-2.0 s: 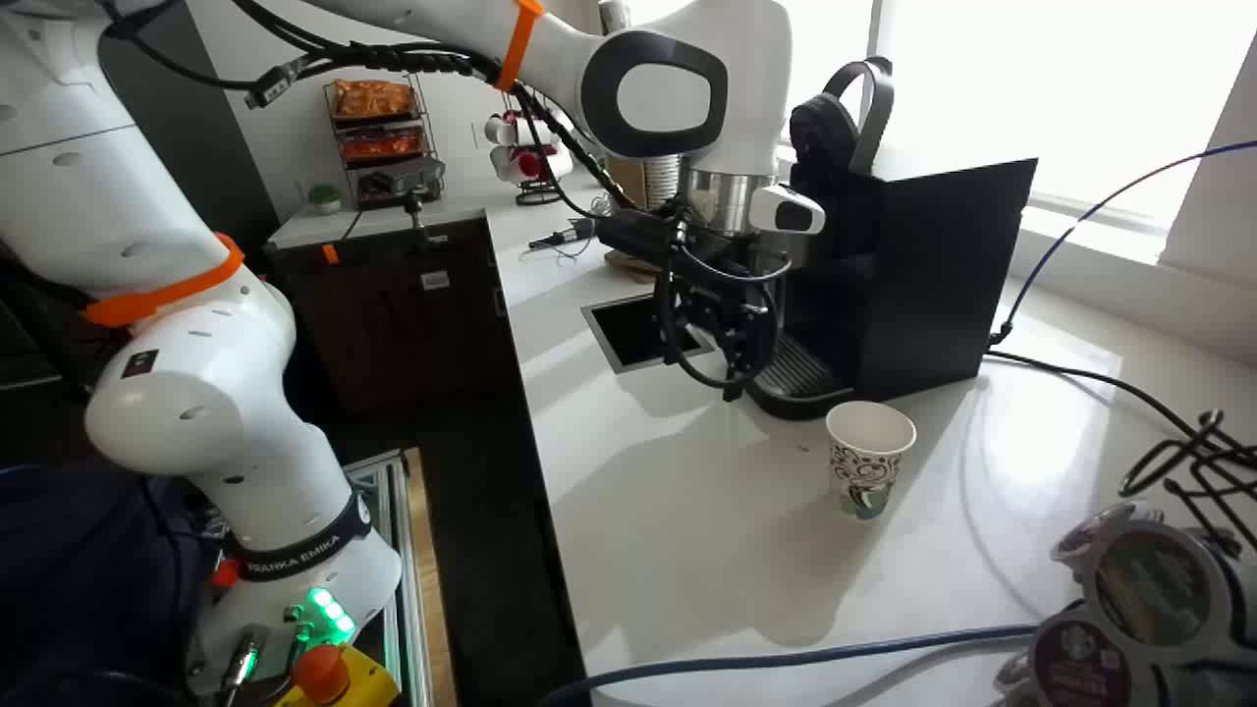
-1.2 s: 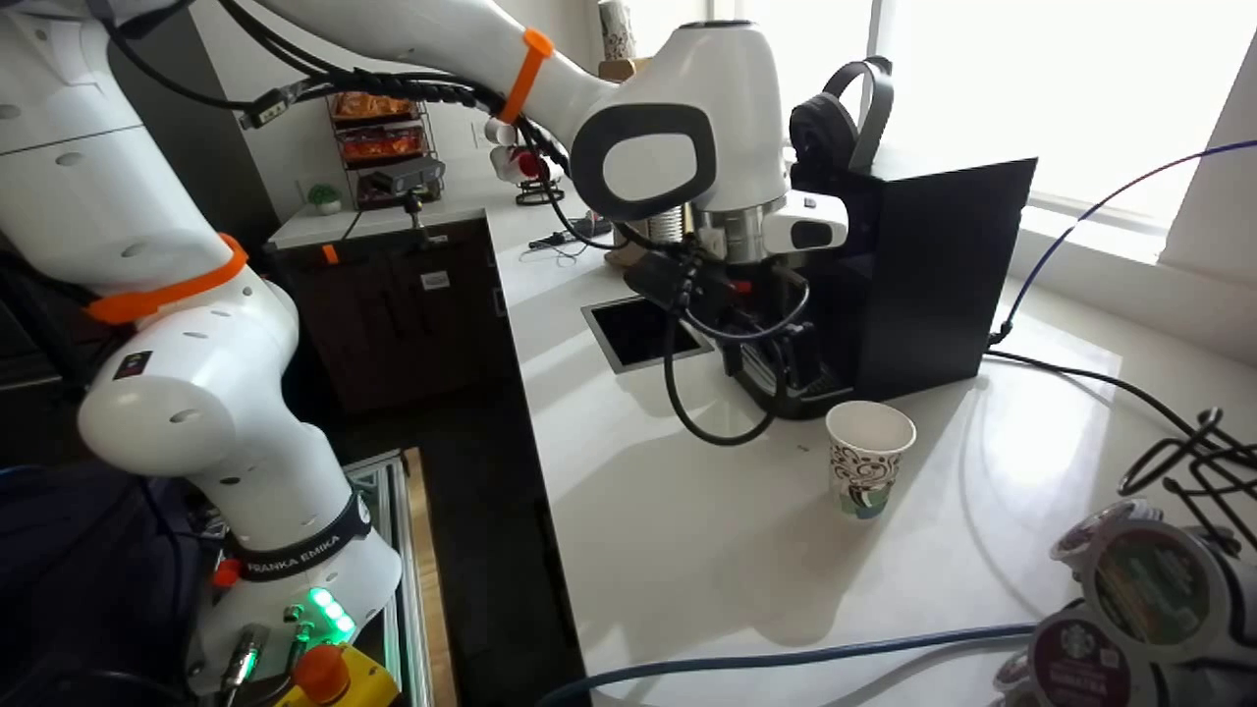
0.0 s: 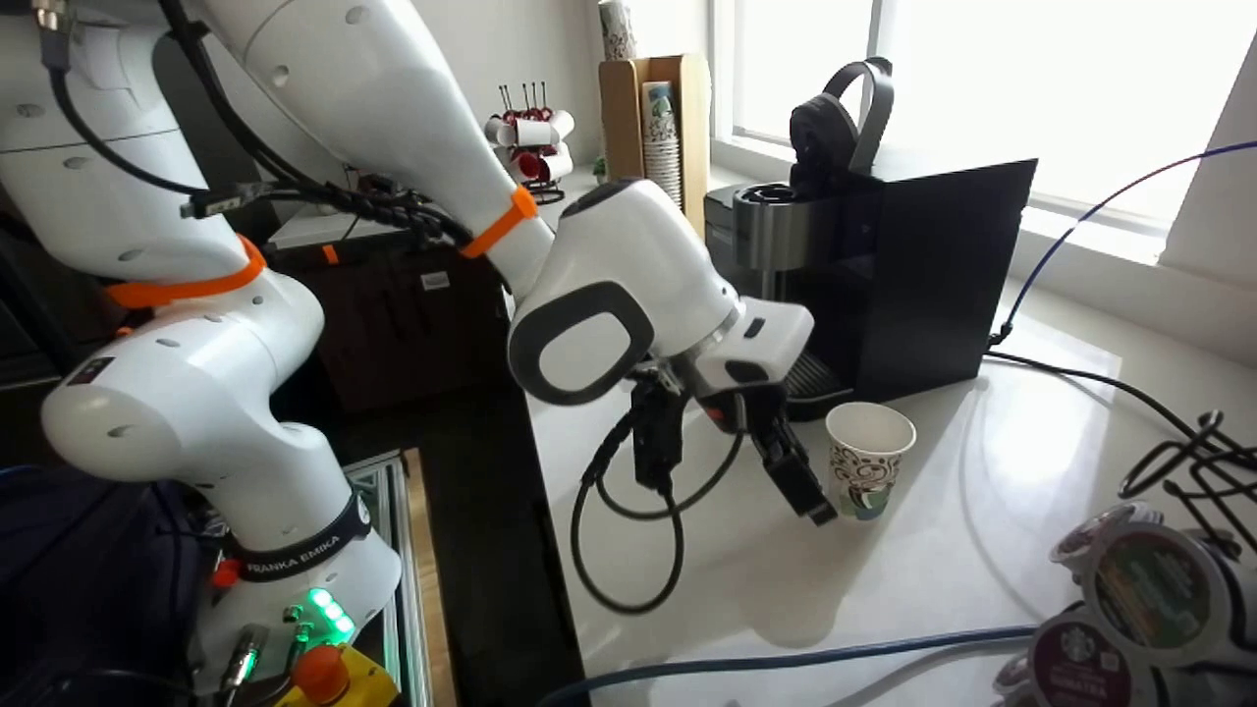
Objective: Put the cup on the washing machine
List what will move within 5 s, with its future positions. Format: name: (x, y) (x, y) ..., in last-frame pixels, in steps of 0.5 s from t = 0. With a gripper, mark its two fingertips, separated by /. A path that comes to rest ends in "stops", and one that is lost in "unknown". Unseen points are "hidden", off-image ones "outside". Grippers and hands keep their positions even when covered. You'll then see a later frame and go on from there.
patterned paper cup: (866, 460) (866, 459) (866, 452) (886, 432) (915, 438) (945, 454) (956, 458) (938, 449) stops
gripper: (825, 512)/(795, 456) (983, 612)/(925, 529) (888, 493)/(848, 457) (801, 519)/(782, 483) (854, 483)/(817, 453) (893, 501)/(840, 460) (900, 493)/(848, 455) (908, 466)/(856, 431) (908, 470)/(858, 431) (958, 475)/(895, 434) (998, 489)/(924, 444)

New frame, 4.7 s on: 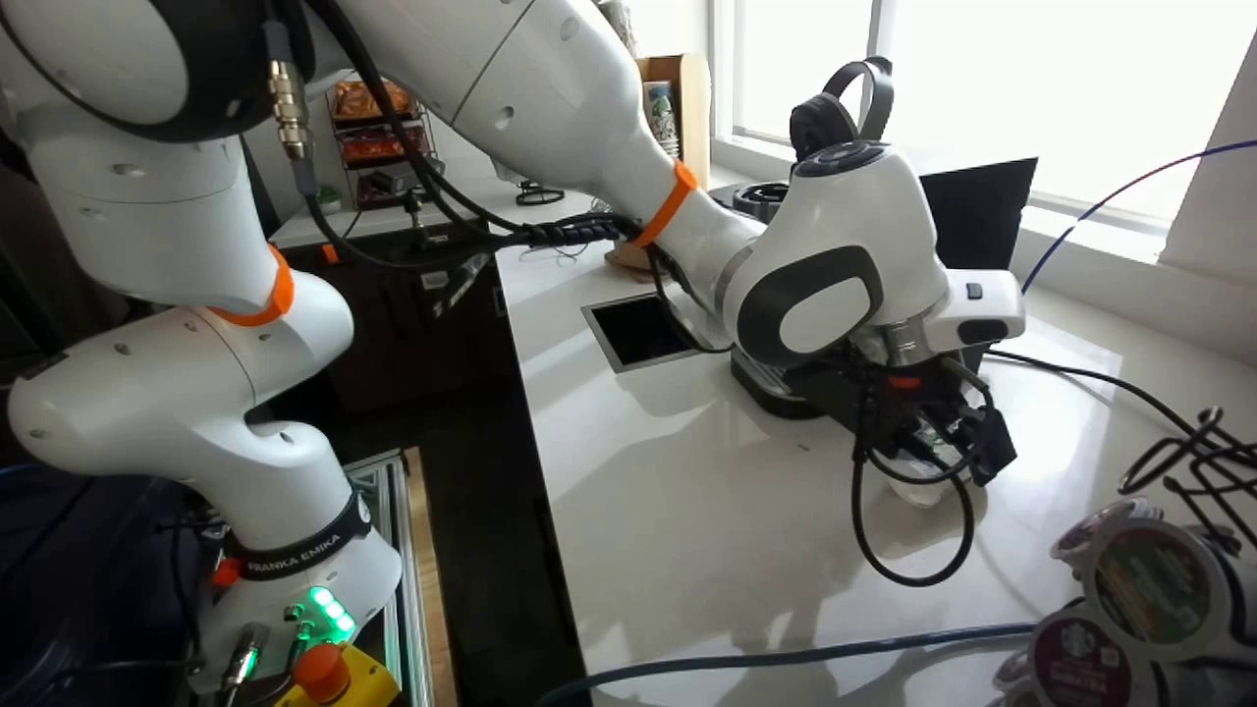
patterned paper cup: (941, 450) (937, 448) (933, 446) (930, 443) (934, 431) (912, 379) (866, 306) (837, 348) (812, 377) (817, 326) (818, 328)
gripper: (982, 480)/(912, 437) (989, 480)/(916, 439) (953, 474)/(880, 438) (945, 471)/(882, 442) (943, 457)/(901, 439) (896, 405)/(868, 388) (854, 331)/(836, 315) (785, 410)/(776, 387) (793, 410)/(782, 388) (800, 343)/(786, 327) (805, 350)/(788, 337)

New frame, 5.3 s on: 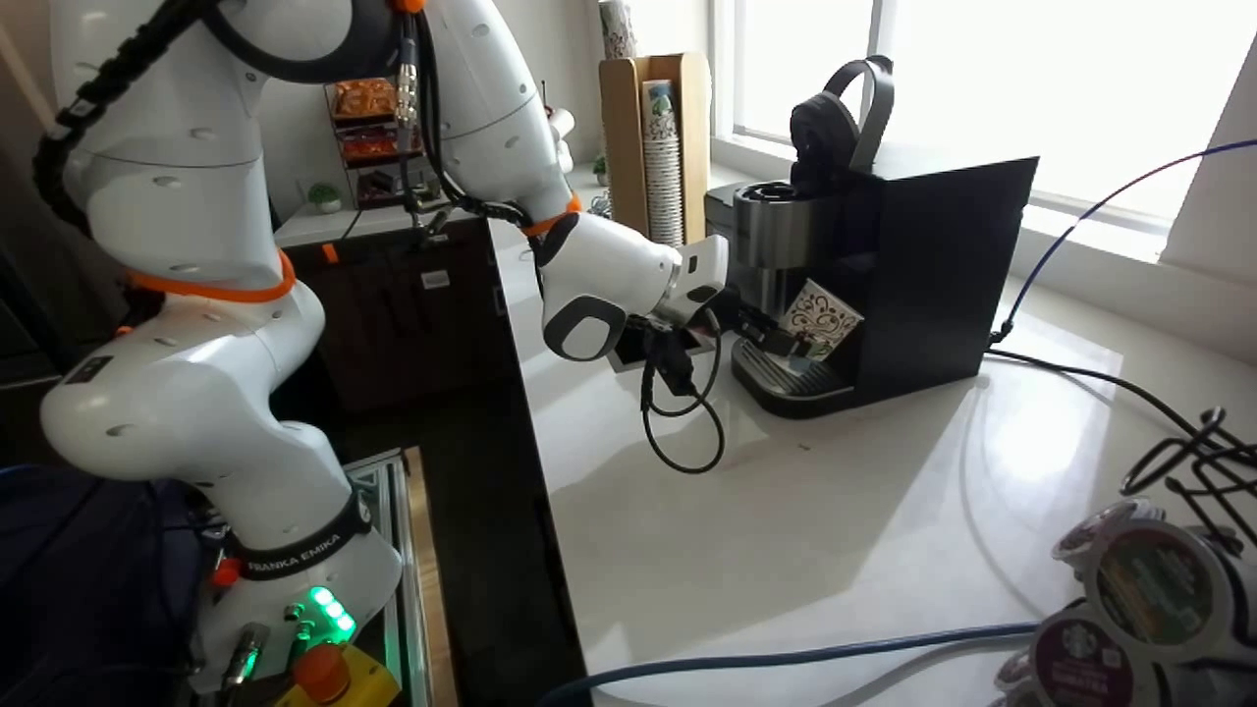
patterned paper cup: (813, 328) (793, 314) (786, 314) (786, 319) (784, 319) (777, 308) (771, 305) (763, 307) (773, 313) stops
gripper: (803, 349)/(786, 337) (784, 335)/(770, 324) (775, 334)/(766, 322) (778, 343)/(771, 331) (780, 338)/(772, 329) (784, 326)/(771, 320) (781, 321)/(765, 316) (769, 322)/(757, 315) (769, 336)/(761, 323) (768, 341)/(754, 317) (755, 337)/(741, 312)

